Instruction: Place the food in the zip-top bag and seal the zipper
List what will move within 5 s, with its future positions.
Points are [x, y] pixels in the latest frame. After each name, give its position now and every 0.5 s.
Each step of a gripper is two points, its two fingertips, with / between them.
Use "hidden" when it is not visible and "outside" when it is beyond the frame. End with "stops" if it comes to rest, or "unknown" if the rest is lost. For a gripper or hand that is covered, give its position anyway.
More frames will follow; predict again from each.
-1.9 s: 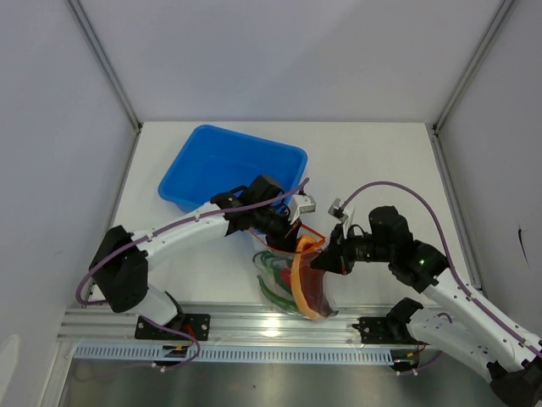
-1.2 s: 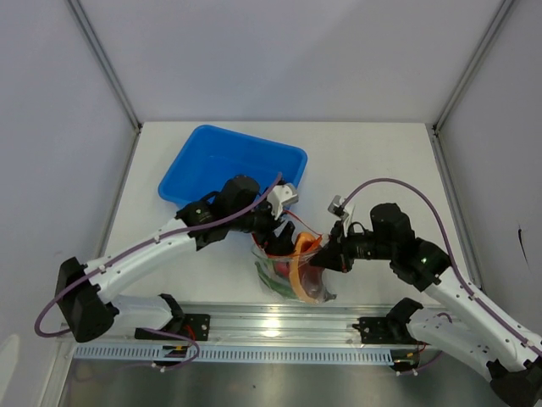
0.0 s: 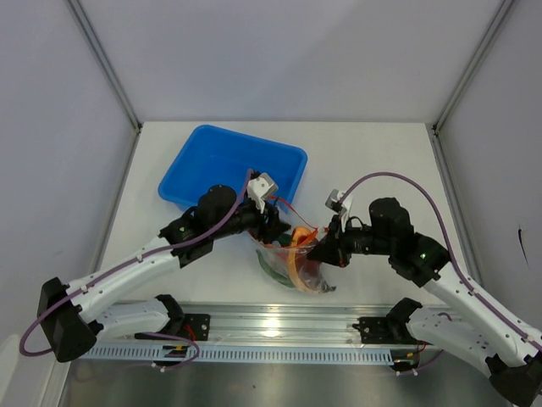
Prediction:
clear zip-top bag with orange zipper and toy food: [292, 252] [292, 261] [289, 271] [287, 278] [287, 279] [286, 279] stops
robot's left gripper: [278, 210]/[290, 224] [268, 201]/[282, 223] [265, 195]/[272, 235] [294, 226]/[287, 264] [295, 238]/[285, 274] [302, 237]/[297, 268] [303, 245]/[300, 271] [300, 258]/[299, 259] [296, 259]/[295, 260] [297, 257]/[296, 259] [296, 256]/[294, 265]
robot's right gripper: [308, 254]/[308, 253] [310, 261]/[310, 261] [307, 268]/[307, 268] [304, 270]/[304, 270] [305, 270]/[305, 269] [306, 271]/[306, 270] [306, 270]/[306, 269] [305, 271]/[309, 259] [311, 255]/[314, 243] [305, 249]/[305, 244] [300, 249]/[300, 249]

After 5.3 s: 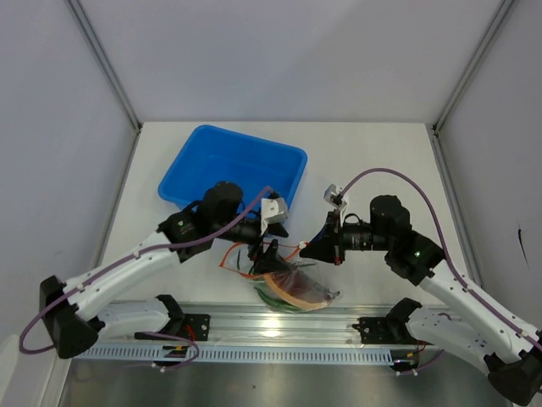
clear zip-top bag with orange zipper and toy food: [284, 278] [289, 275] [294, 273] [299, 270] [299, 270] [298, 271] [298, 271] [299, 271] [288, 251] [283, 236] [294, 248]
robot's left gripper: [289, 237]/[292, 267] [258, 205]/[275, 231] [238, 201]/[261, 222] [221, 219]/[243, 223] [229, 232]/[245, 235] [237, 237]/[249, 241] [236, 241]/[246, 244] [242, 248]/[250, 252] [251, 255]/[251, 255] [267, 232]/[267, 232] [257, 227]/[257, 227]
robot's right gripper: [300, 252]/[300, 252] [305, 241]/[305, 241] [306, 242]/[306, 242] [308, 243]/[308, 243] [307, 246]/[307, 246] [307, 247]/[307, 247] [306, 248]/[306, 248] [306, 247]/[306, 247] [309, 242]/[309, 242] [319, 235]/[319, 235] [335, 220]/[335, 220]

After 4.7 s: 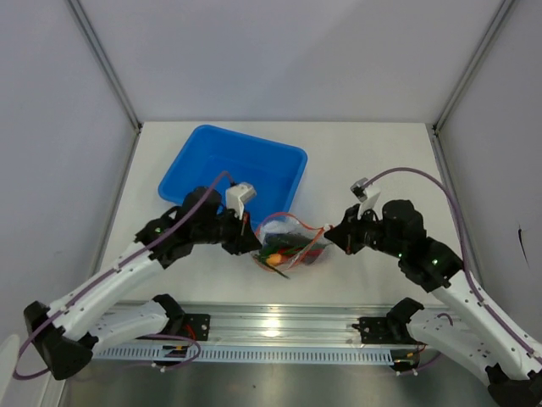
clear zip-top bag with orange zipper and toy food: [290, 242] [297, 253] [297, 254] [297, 251] [300, 246] [298, 249] [297, 251] [292, 256] [293, 257] [296, 258] [300, 259]
robot's left gripper: [261, 245]/[261, 245] [260, 246]/[260, 246] [248, 225]/[248, 225] [252, 237]/[252, 237] [248, 235]/[248, 235] [242, 232]/[242, 232] [239, 238]/[239, 238] [245, 252]/[245, 252] [241, 233]/[244, 238] [280, 238]/[283, 253] [291, 233]/[295, 243]
robot's right gripper: [325, 233]/[325, 233] [330, 236]/[330, 236] [337, 221]/[337, 221] [330, 229]/[330, 229] [340, 220]/[340, 220] [336, 226]/[336, 226] [333, 222]/[333, 222] [329, 233]/[329, 233] stops

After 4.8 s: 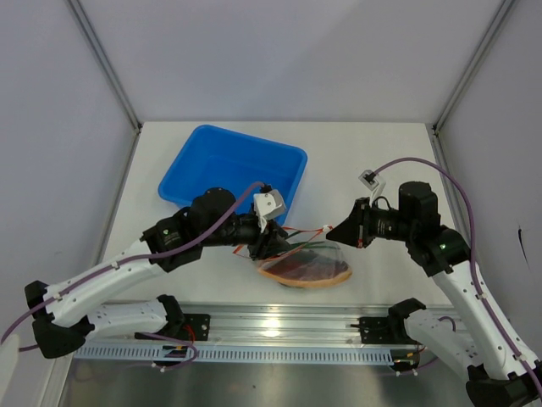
robot's left gripper: [288, 236]/[292, 247] [297, 237]/[300, 246] [306, 237]/[306, 237] [314, 257]/[314, 257] [300, 235]/[306, 250] [286, 217]/[296, 236] [310, 219]/[315, 245] [313, 226]/[317, 246] [318, 237]/[318, 239] stops
robot's right gripper: [327, 235]/[327, 235] [327, 235]/[327, 235] [325, 234]/[325, 234] [323, 235]/[323, 235] [321, 238]/[321, 238] [320, 239]/[320, 239] [316, 242]/[316, 242] stops

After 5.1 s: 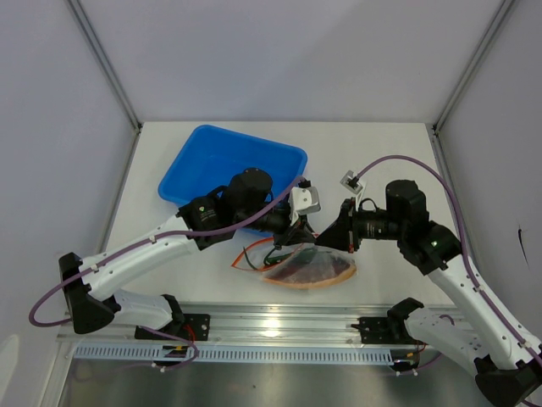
clear zip-top bag with orange zipper and toy food: [300, 264] [302, 266] [303, 268] [297, 270] [291, 271] [289, 274] [294, 275] [297, 273] [292, 274] [283, 276] [283, 278]
robot's left gripper: [315, 237]/[316, 238] [310, 237]/[310, 237] [303, 244]/[303, 244] [304, 243]/[304, 243] [305, 245]/[305, 245] [305, 245]/[305, 245] [303, 244]/[303, 244] [288, 252]/[288, 252] [294, 245]/[294, 245] [293, 248]/[293, 248] [292, 248]/[292, 250]
robot's right gripper: [314, 241]/[314, 241] [322, 235]/[322, 235] [310, 241]/[314, 236] [307, 255]/[310, 245] [300, 255]/[302, 243] [295, 259]/[296, 256] [297, 255]/[297, 255] [303, 248]/[303, 248] [289, 258]/[290, 249] [284, 263]/[284, 260] [288, 258]/[288, 258]

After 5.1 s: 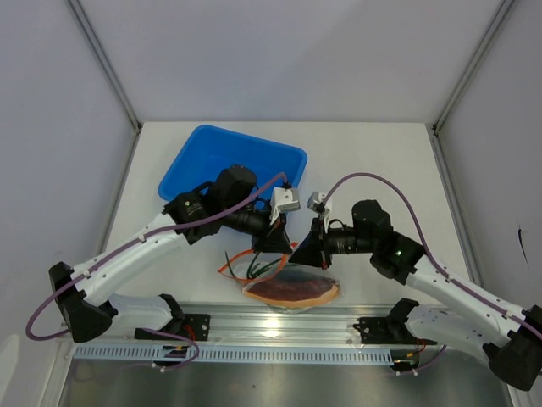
clear zip-top bag with orange zipper and toy food: [284, 278] [289, 270] [288, 268] [286, 268] [287, 269] [279, 274] [274, 278] [279, 274] [280, 273] [275, 281] [274, 281]
robot's left gripper: [292, 249]/[292, 251] [285, 257]/[285, 259] [276, 225]/[283, 251] [282, 216]/[292, 241] [290, 239]/[290, 239] [289, 249]/[289, 249] [288, 249]/[288, 249] [291, 241]/[292, 248] [287, 234]/[290, 251] [278, 216]/[285, 229] [266, 226]/[272, 244]
robot's right gripper: [288, 257]/[288, 257] [290, 247]/[290, 247] [286, 244]/[286, 244] [282, 248]/[282, 248] [283, 248]/[283, 248] [277, 261]/[280, 252] [276, 261]/[276, 261] [278, 254]/[278, 254] [277, 251]/[277, 251] [274, 268]/[274, 268] [274, 263]/[274, 263]

